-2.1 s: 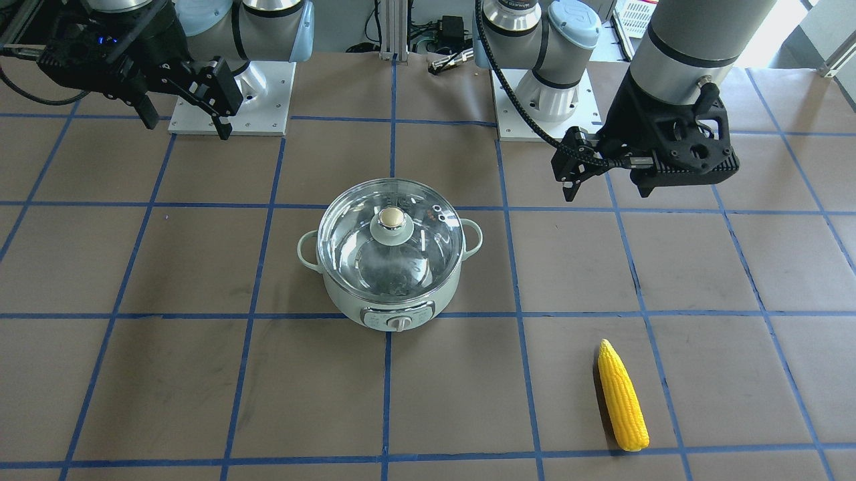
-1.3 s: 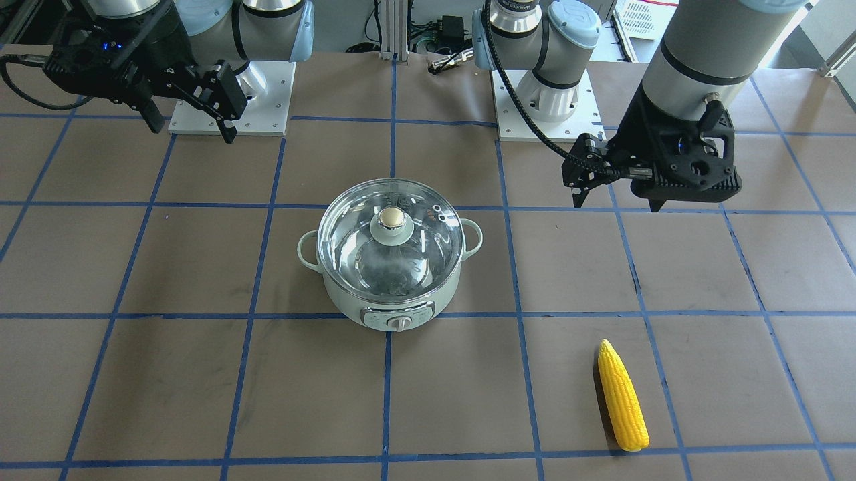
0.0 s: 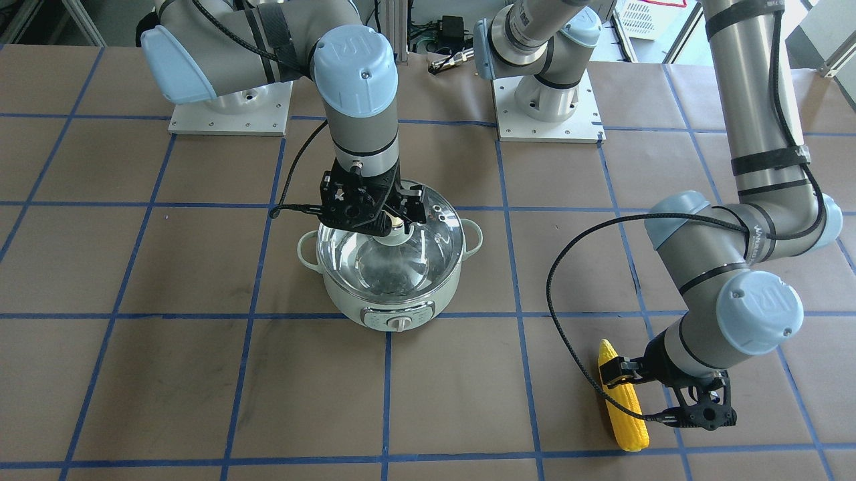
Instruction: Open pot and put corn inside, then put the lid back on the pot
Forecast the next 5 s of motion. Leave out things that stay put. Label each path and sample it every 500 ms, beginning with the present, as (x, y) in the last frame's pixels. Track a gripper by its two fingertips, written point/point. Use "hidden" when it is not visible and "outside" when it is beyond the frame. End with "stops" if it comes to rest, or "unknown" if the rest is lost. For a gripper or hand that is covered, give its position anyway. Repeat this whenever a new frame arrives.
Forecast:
glass pot lid with knob: (391, 238) (389, 239) (387, 241) (380, 239) (323, 214) (266, 189) (233, 175) (226, 174) (219, 174) (225, 176) (273, 190)
yellow corn cob: (622, 395) (623, 395) (625, 395) (619, 390) (549, 346) (480, 302) (416, 264) (407, 261) (398, 258) stops
robot's left gripper: (662, 382)/(610, 384) (652, 393)/(603, 398) (638, 398)/(595, 402) (634, 398)/(610, 400) (628, 363)/(605, 365) (507, 306)/(485, 306) (418, 259)/(397, 258) (410, 249)/(391, 248) (422, 247)/(379, 246) (444, 244)/(388, 243) (549, 256)/(486, 259)
robot's right gripper: (403, 234)/(349, 224) (407, 233)/(356, 224) (397, 234)/(369, 229) (396, 232)/(366, 227) (335, 183)/(301, 178) (249, 161)/(214, 156) (241, 157)/(207, 153) (227, 157)/(192, 152) (224, 155)/(187, 150) (228, 155)/(192, 150) (299, 178)/(265, 174)

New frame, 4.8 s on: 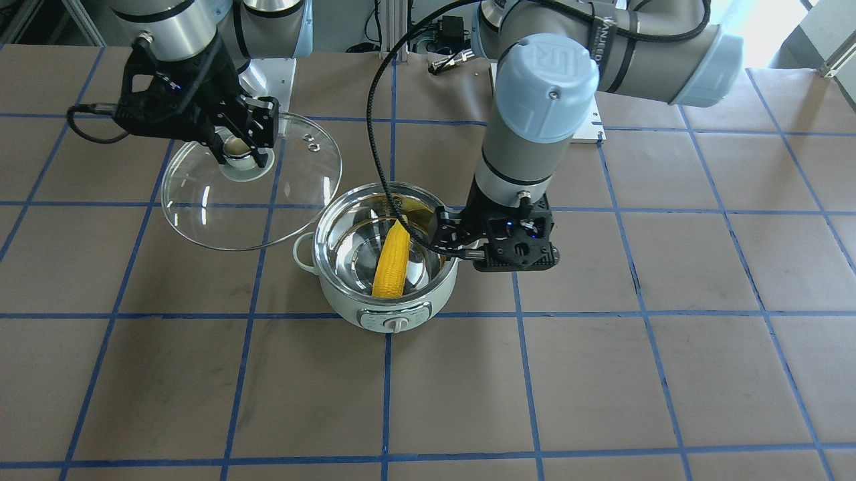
glass pot lid with knob: (251, 180) (318, 211) (380, 239) (383, 241) stops
robot's left gripper: (510, 254)/(450, 256) (601, 240)/(536, 245) (613, 225)/(548, 231) (613, 222)/(548, 228) (611, 221)/(546, 227) (611, 220)/(547, 226) (611, 219)/(546, 225) (609, 220)/(545, 226) (608, 221)/(544, 227) (619, 219)/(555, 227) (625, 219)/(560, 228)
robot's right gripper: (262, 166)/(227, 162) (361, 204)/(329, 201) (392, 228)/(362, 224) (395, 233)/(366, 228) (395, 238)/(366, 233) (395, 239)/(366, 234) (400, 240)/(371, 235) (396, 240)/(368, 235) (397, 239)/(369, 234) stops

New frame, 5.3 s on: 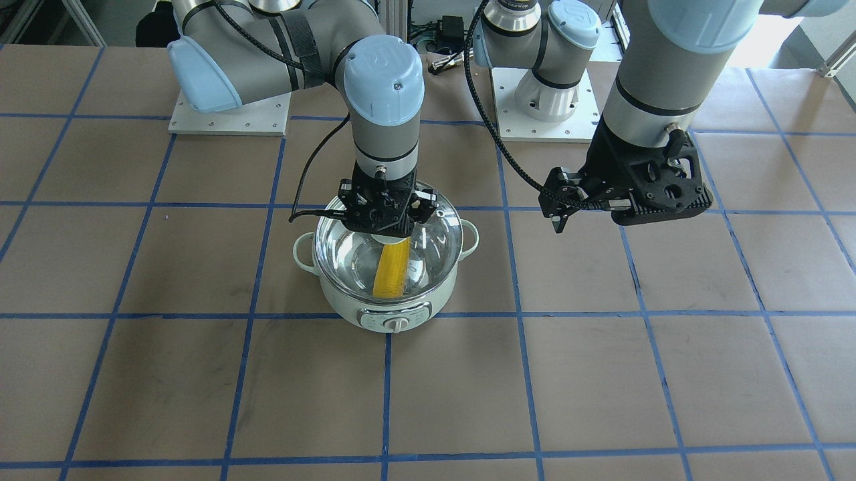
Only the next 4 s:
robot's right gripper: (401, 233)/(373, 229) (401, 234)/(372, 230) (399, 234)/(371, 231) (403, 233)/(369, 229) (400, 226)/(343, 218) (366, 213)/(305, 205) (271, 170)/(202, 161) (253, 161)/(181, 153) (251, 161)/(179, 152)

